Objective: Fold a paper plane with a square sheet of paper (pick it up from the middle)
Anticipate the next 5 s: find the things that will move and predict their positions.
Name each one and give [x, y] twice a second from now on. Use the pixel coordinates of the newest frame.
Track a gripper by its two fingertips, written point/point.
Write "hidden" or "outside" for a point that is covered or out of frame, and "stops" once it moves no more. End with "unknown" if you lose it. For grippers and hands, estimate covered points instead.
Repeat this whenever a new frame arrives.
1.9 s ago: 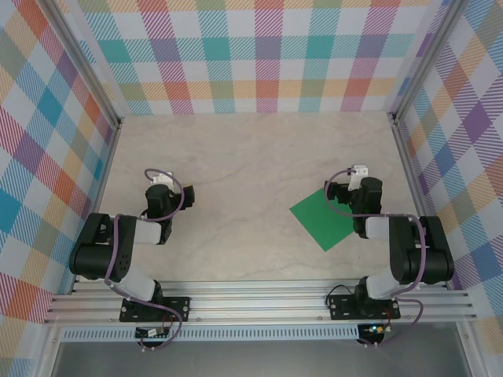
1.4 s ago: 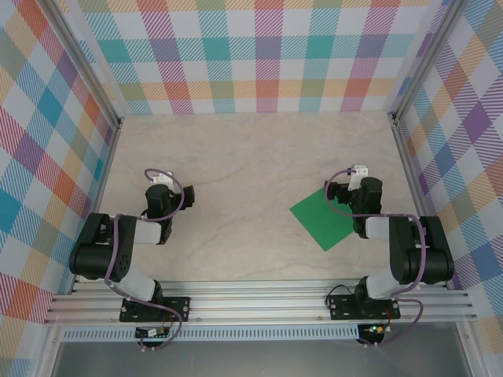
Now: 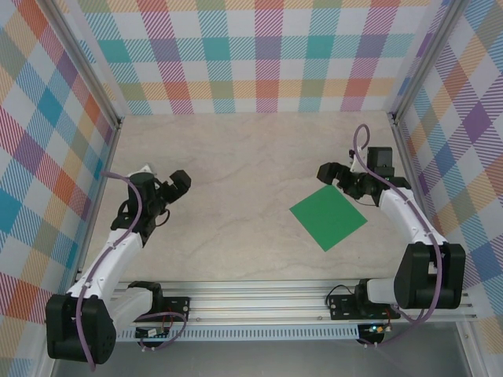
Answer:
green square paper sheet: [329, 217] [329, 217] [328, 217] [325, 216] [319, 214] [312, 212] [307, 219] [302, 225] [299, 225] [298, 219] [295, 210]
robot's left gripper: [164, 190]/[185, 176] [224, 215]/[248, 210] [224, 210]/[249, 203] [220, 210]/[245, 202] [218, 210]/[243, 202] [219, 214]/[243, 207] [219, 214]/[244, 208] [219, 214]/[244, 208] [207, 212]/[232, 204] [202, 214]/[227, 205] [207, 216]/[232, 208]
robot's right gripper: [319, 174]/[338, 184] [309, 203]/[325, 214] [298, 218]/[315, 226] [302, 229]/[323, 236] [287, 224]/[306, 231] [313, 201]/[333, 211] [316, 208]/[334, 219] [303, 223]/[322, 235] [282, 242]/[299, 245] [271, 233]/[288, 235] [275, 203]/[298, 204]

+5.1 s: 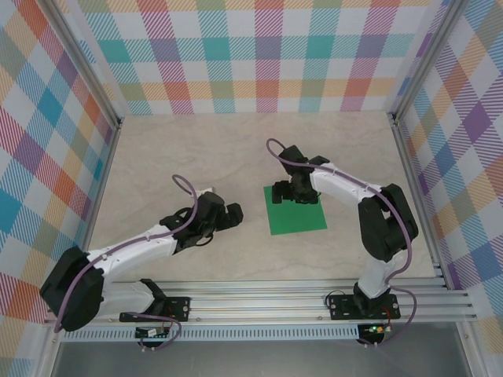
robot's left gripper: [211, 218]/[237, 211] [228, 215]/[252, 208] [228, 215]/[253, 209] [228, 215]/[253, 210] [226, 216]/[251, 210] [221, 211]/[246, 205] [228, 212]/[253, 207] [238, 211]/[261, 207] [248, 211]/[269, 207] stops
robot's right gripper: [278, 200]/[302, 200] [279, 208]/[304, 206] [280, 210]/[304, 207] [282, 210]/[302, 207] [286, 207]/[296, 206] [271, 198]/[280, 199] [281, 205]/[290, 211] [292, 208]/[307, 213] [297, 210]/[314, 214] stops

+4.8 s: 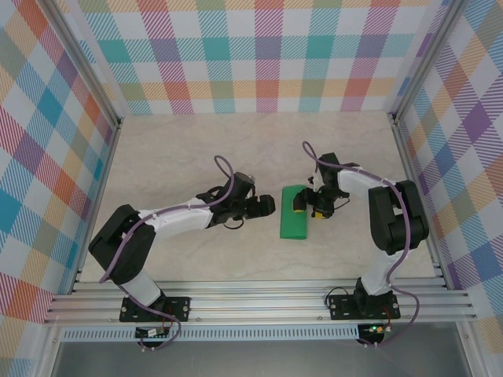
robot's left gripper: [251, 210]/[272, 207] [252, 211]/[273, 207] [252, 211]/[273, 208] [253, 211]/[273, 207] [253, 211]/[273, 208] [253, 211]/[273, 208] [253, 210]/[273, 207] [254, 210]/[273, 207] [268, 209]/[268, 209] [280, 207]/[280, 207] [285, 210]/[285, 210]

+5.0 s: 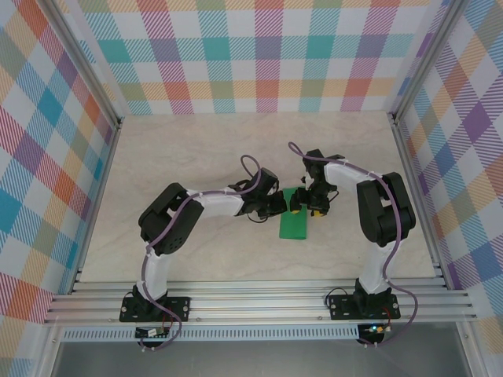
robot's left gripper: [286, 210]/[286, 210] [286, 211]/[286, 211] [286, 212]/[286, 212] [285, 209]/[285, 209] [277, 199]/[277, 199] [283, 206]/[283, 206] [286, 208]/[286, 208] stops
robot's right gripper: [295, 212]/[312, 215] [295, 212]/[312, 215] [296, 212]/[312, 215] [296, 213]/[312, 215] [296, 213]/[312, 215] [296, 213]/[312, 215] [296, 213]/[312, 215] [296, 213]/[312, 215] [296, 213]/[312, 215] [300, 196]/[314, 199] [296, 205]/[299, 207]

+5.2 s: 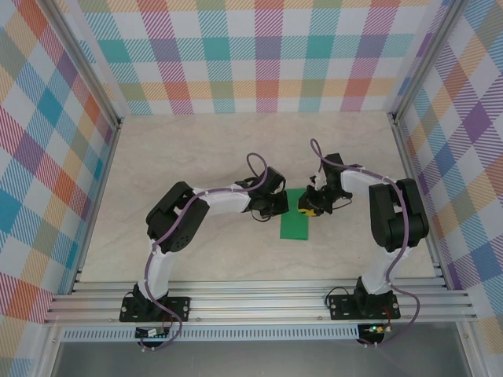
robot's right gripper: [299, 210]/[302, 212] [300, 213]/[305, 215] [298, 216]/[302, 219] [299, 220]/[304, 223] [299, 229]/[304, 232] [301, 230]/[306, 233] [303, 232]/[308, 235] [302, 203]/[306, 206] [303, 202]/[306, 205] [302, 197]/[305, 200] [302, 191]/[306, 194]

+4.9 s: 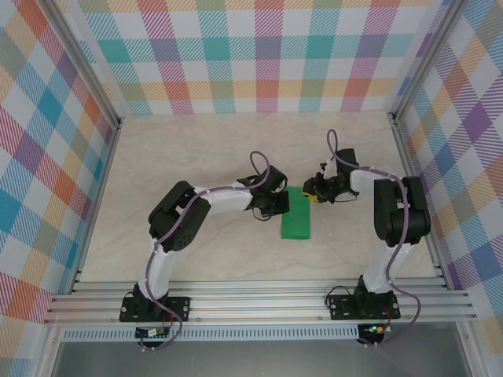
robot's right gripper: [302, 192]/[306, 195] [303, 192]/[307, 195] [304, 188]/[308, 192] [303, 186]/[307, 190] [303, 187]/[307, 190] [302, 203]/[307, 207] [303, 209]/[308, 212] [300, 219]/[305, 223] [300, 224]/[305, 228] [300, 231]/[305, 235] [301, 232]/[306, 236]

